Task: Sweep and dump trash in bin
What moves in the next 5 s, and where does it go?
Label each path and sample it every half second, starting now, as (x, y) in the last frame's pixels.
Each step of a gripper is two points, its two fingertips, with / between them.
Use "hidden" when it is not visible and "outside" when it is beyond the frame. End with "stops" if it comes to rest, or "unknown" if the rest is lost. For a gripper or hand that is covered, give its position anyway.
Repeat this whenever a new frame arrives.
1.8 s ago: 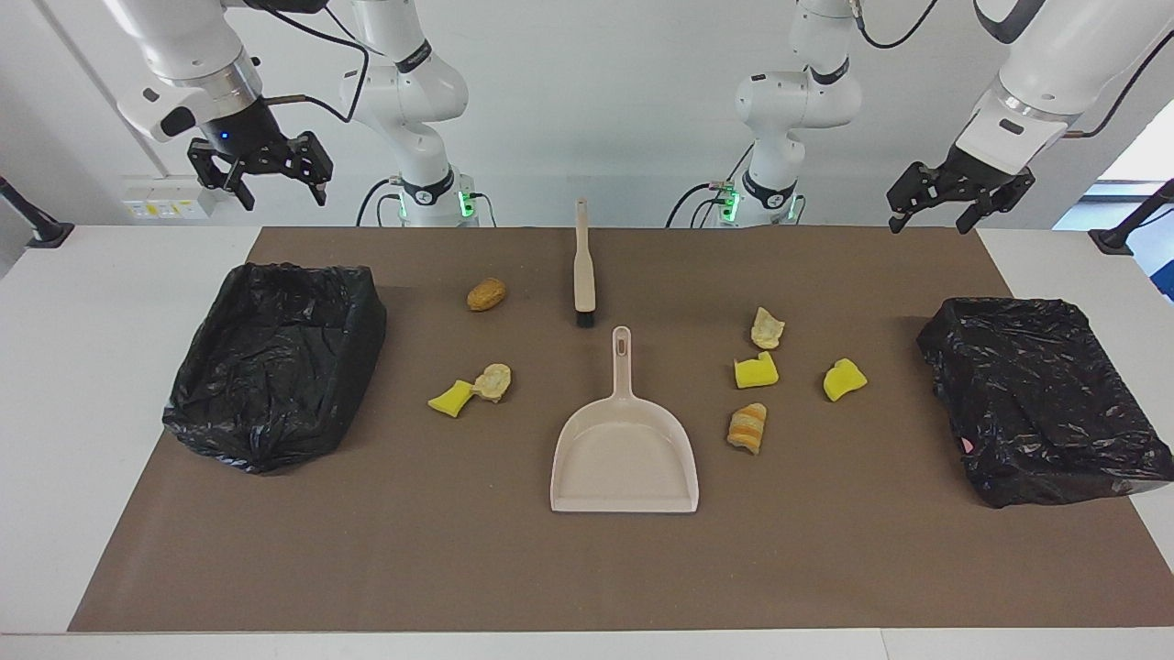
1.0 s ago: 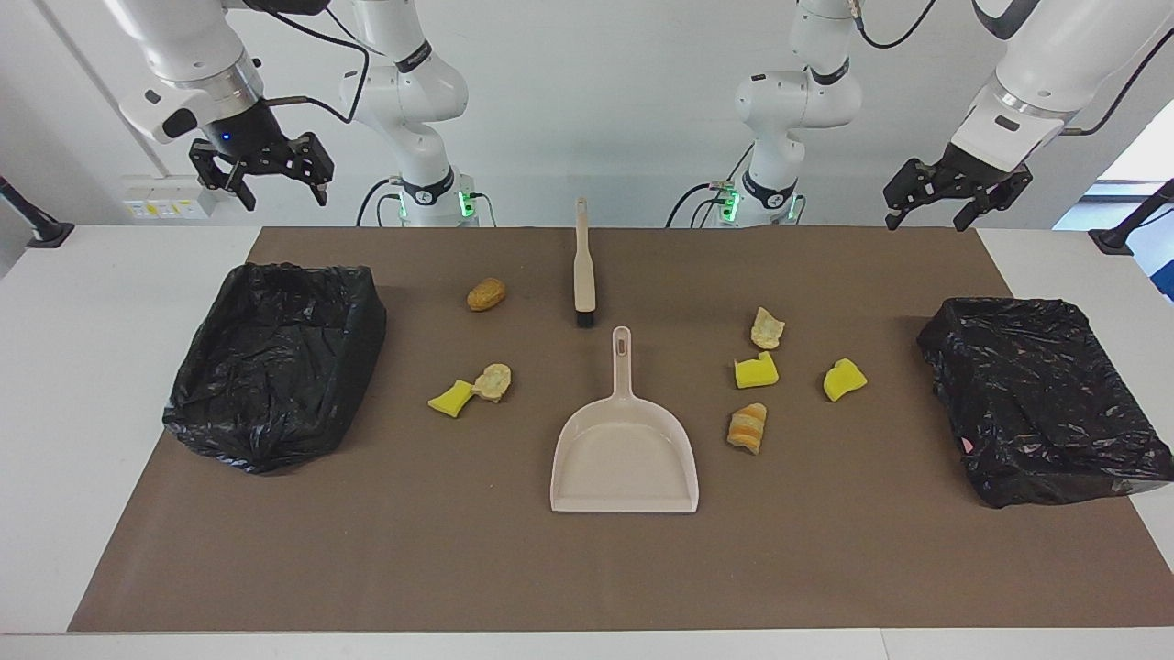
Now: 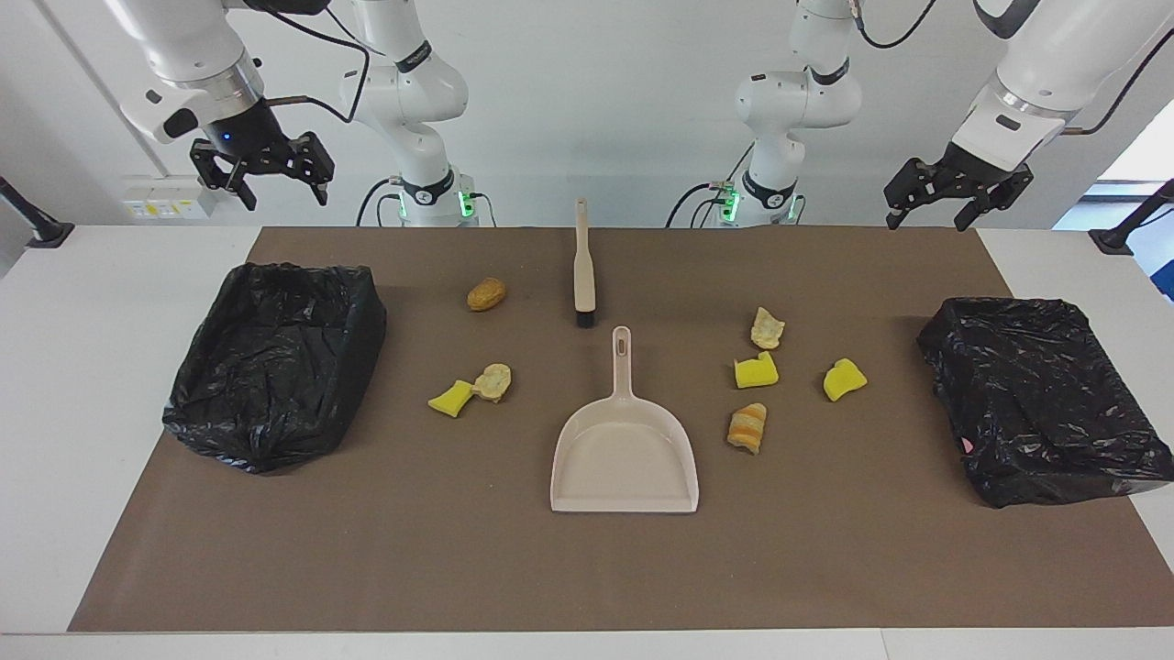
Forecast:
robot's left gripper: (895, 225)/(959, 225) (896, 225)/(960, 225) (897, 225)/(960, 225) (898, 225)/(961, 225) (898, 225)/(961, 226) (898, 225)/(961, 226) (899, 227)/(962, 227) (889, 241)/(952, 242) (861, 263)/(924, 267) (813, 285)/(873, 293) (711, 261)/(761, 277)
robot's right gripper: (256, 206)/(322, 202) (256, 206)/(322, 202) (257, 205)/(322, 201) (257, 205)/(322, 201) (259, 204)/(325, 199) (311, 229)/(377, 224) (406, 296)/(465, 296) (482, 333)/(538, 333) (505, 332)/(561, 330) (511, 335)/(567, 333) (537, 355)/(591, 356)

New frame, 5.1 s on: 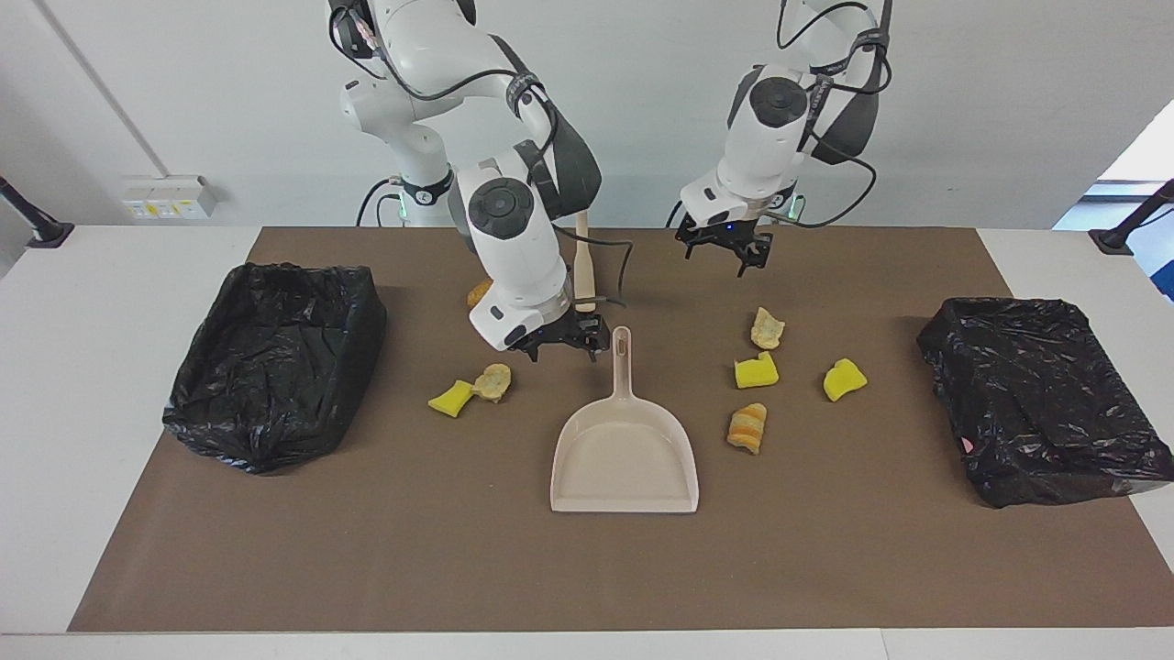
beige dustpan: (624, 446) (624, 446) (624, 446) (623, 447) (622, 451) (607, 459) (564, 458) (547, 423) (588, 393) (618, 378) (628, 372)
beige hand brush: (583, 269) hidden hidden hidden hidden hidden (617, 277) (713, 315) (842, 363) (879, 383) (841, 394)
yellow-green sponge piece: (844, 379) (844, 379) (844, 379) (844, 379) (844, 379) (844, 379) (844, 379) (844, 379) (844, 379) (841, 379) (806, 373)
robot's left gripper: (690, 257)/(738, 273) (605, 241)/(647, 254) (567, 225)/(607, 238) (557, 232)/(596, 244) (564, 231)/(596, 240) (573, 236)/(589, 240) (609, 239)/(622, 240) (690, 268)/(703, 266) (808, 315)/(823, 311) (861, 343)/(875, 339) (825, 356)/(839, 353)
robot's right gripper: (538, 358)/(592, 358) (575, 378)/(628, 378) (600, 374)/(651, 371) (614, 376)/(637, 374) (606, 378)/(623, 377) (585, 385)/(603, 380) (510, 384)/(528, 375) (468, 375)/(480, 361) (513, 364)/(521, 349) (548, 354)/(555, 339) (560, 345)/(567, 331)

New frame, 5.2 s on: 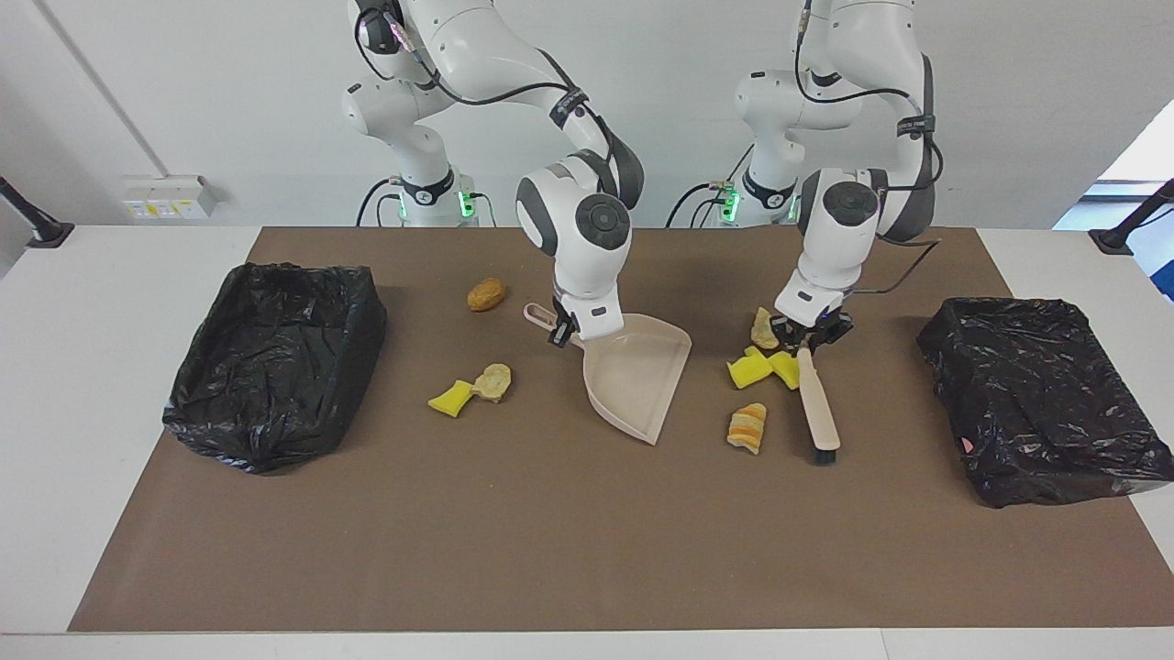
beige dustpan: (629, 370) (623, 366) (619, 365) (625, 362) (629, 353) (629, 348) (629, 348) (629, 348) (629, 348) (624, 353) (573, 359)
beige hand brush: (814, 398) (714, 377) (696, 363) (745, 325) (777, 299) (770, 312) (714, 329) (671, 332) (693, 343) (728, 343) (720, 323)
striped croissant: (747, 427) (681, 416) (615, 391) (613, 384) (622, 376) (624, 372) (623, 371) (620, 369) (616, 366) (605, 369) (546, 376)
yellow-green sponge piece: (748, 368) (723, 356) (719, 354) (719, 354) (719, 354) (708, 356) (662, 357) (619, 353) (615, 354) (615, 361) (556, 364)
yellow-green sponge piece: (785, 368) (756, 365) (752, 365) (752, 365) (752, 365) (743, 371) (692, 366) (642, 353) (637, 350) (635, 356) (581, 362)
pale bread scrap: (767, 328) (767, 328) (767, 328) (767, 328) (767, 328) (751, 335) (688, 337) (629, 332) (618, 331) (616, 335) (571, 339)
robot's left gripper: (795, 355)/(809, 354) (710, 338)/(724, 340) (678, 320)/(691, 323) (713, 290)/(725, 285) (741, 266)/(750, 257) (747, 279)/(759, 274) (703, 297)/(716, 296) (645, 280)/(658, 282) (688, 304)/(701, 305) (715, 302)/(729, 302) (719, 280)/(732, 280)
robot's right gripper: (562, 340)/(569, 327) (557, 335)/(564, 322) (551, 334)/(559, 321) (555, 335)/(562, 322) (564, 332)/(569, 318) (563, 330)/(568, 316) (562, 329)/(567, 316) (562, 329)/(567, 316) (562, 329)/(567, 316) (560, 330)/(565, 316) (517, 326)/(526, 313)

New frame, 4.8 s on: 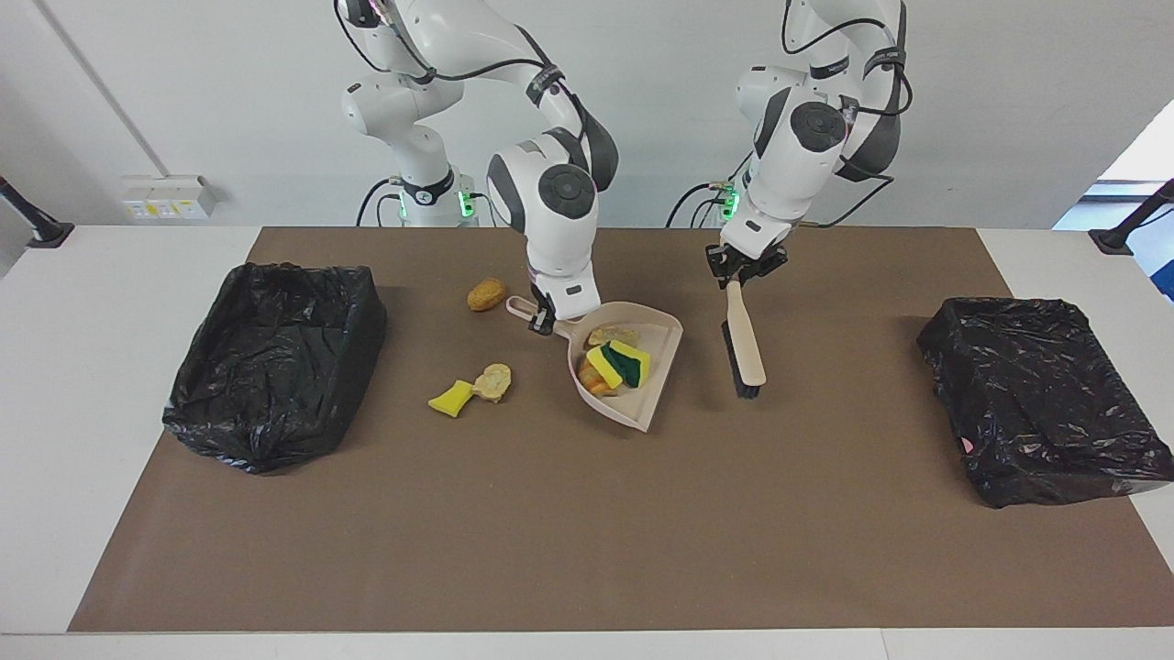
beige dustpan: (618, 358) (523, 360) (399, 355) (254, 341) (214, 333) (225, 323) (235, 305) (236, 296) (225, 300) (244, 284) (238, 287)
beige hand brush: (741, 334) (697, 312) (665, 295) (654, 287) stops
striped croissant: (596, 374) (490, 377) (359, 375) (210, 360) (165, 344) (177, 329) (193, 315) (206, 322) (194, 331) (216, 315) (208, 318)
yellow-green sponge piece: (607, 365) (500, 363) (367, 355) (220, 339) (180, 329) (195, 321) (211, 310) (226, 318) (212, 327) (232, 312) (223, 318)
yellow-green sponge piece: (627, 361) (529, 362) (403, 357) (257, 343) (216, 336) (227, 327) (242, 319) (254, 325) (240, 336) (258, 321) (248, 328)
pale bread scrap: (611, 339) (528, 339) (413, 332) (271, 316) (230, 306) (243, 295) (264, 289) (284, 300) (274, 315) (291, 307) (281, 317)
robot's left gripper: (722, 286)/(736, 286) (695, 270)/(708, 269) (640, 253)/(652, 253) (634, 253)/(650, 253) (647, 262)/(690, 258) (717, 301)/(765, 303) (803, 311)/(856, 317) (874, 286)/(931, 291) (901, 284)/(964, 287) (900, 276)/(963, 278) (897, 264)/(960, 266)
robot's right gripper: (545, 331)/(552, 318) (474, 321)/(486, 307) (320, 314)/(335, 300) (170, 289)/(188, 277) (133, 265)/(153, 254) (164, 251)/(184, 242) (177, 227)/(197, 219) (182, 222)/(201, 214) (185, 222)/(205, 217) (205, 206)/(224, 201) (208, 207)/(227, 205)

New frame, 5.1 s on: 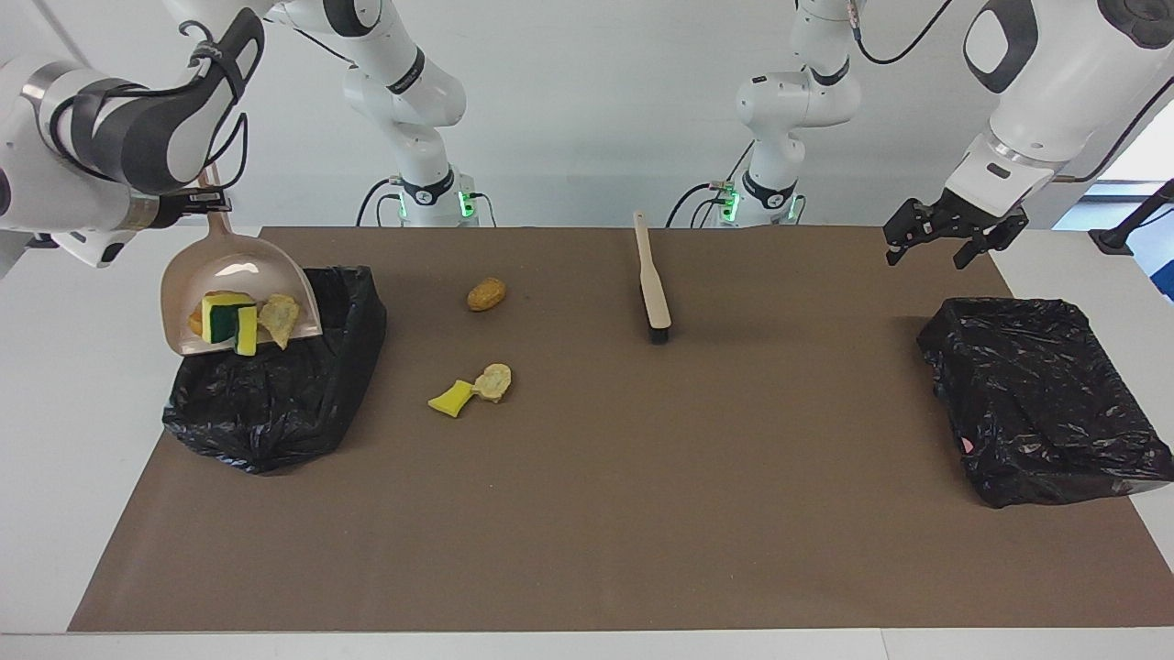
beige dustpan: (237, 288) (215, 306) (213, 308) (230, 278) (323, 306) (465, 364) (594, 420) (648, 424) (666, 424) stops
striped croissant: (205, 319) (222, 383) (197, 403) stops
yellow-green sponge piece: (220, 319) (253, 381) stops
yellow-green sponge piece: (246, 330) (277, 365) stops
pale bread scrap: (279, 319) (302, 368) stops
robot's right gripper: (208, 208)/(226, 205) (154, 231)/(173, 222) (149, 232)/(169, 223) (153, 182)/(175, 173) (290, 215)/(312, 210) (456, 281)/(476, 279) (592, 341)/(610, 341) (637, 351)/(654, 350) (648, 354)/(664, 352) (633, 357)/(676, 350) (561, 326)/(618, 318)

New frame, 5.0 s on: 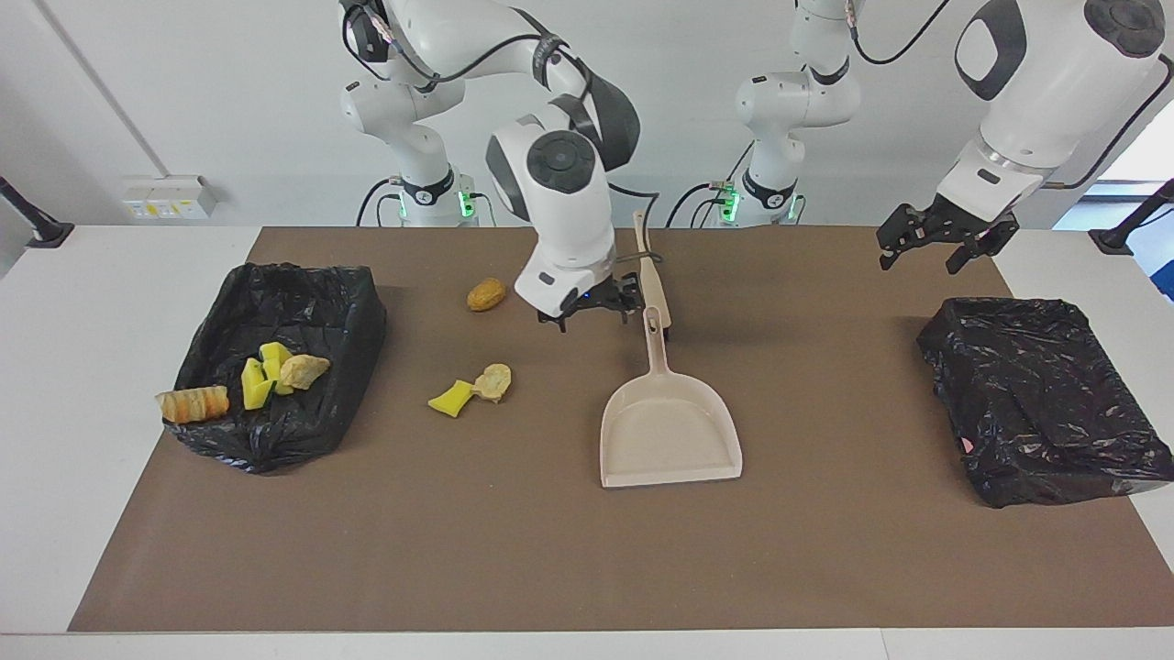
beige dustpan: (668, 425) (668, 425) (668, 425) (668, 425) (668, 425) (668, 425) (668, 425) (659, 428) (647, 433) stops
beige hand brush: (653, 284) (653, 284) (653, 284) (653, 284) (653, 284) (653, 284) (650, 283) (618, 271) (546, 265) (482, 281) (416, 326)
robot's left gripper: (888, 265)/(950, 268) (823, 311)/(883, 316) (758, 358)/(813, 362) (760, 359)/(815, 362) (760, 359)/(815, 362) (760, 359)/(815, 362) (760, 359)/(815, 362) (759, 361)/(814, 364) (729, 364)/(784, 368) (675, 361)/(725, 351) (596, 356)/(638, 338)
robot's right gripper: (567, 328)/(623, 320) (550, 236)/(605, 226) (593, 199)/(640, 194) (613, 223)/(656, 219) (620, 235)/(660, 232) (629, 234)/(656, 232) (640, 237)/(652, 236) (618, 222)/(631, 222) (550, 200)/(564, 201) (486, 212)/(501, 212) (384, 259)/(400, 258)

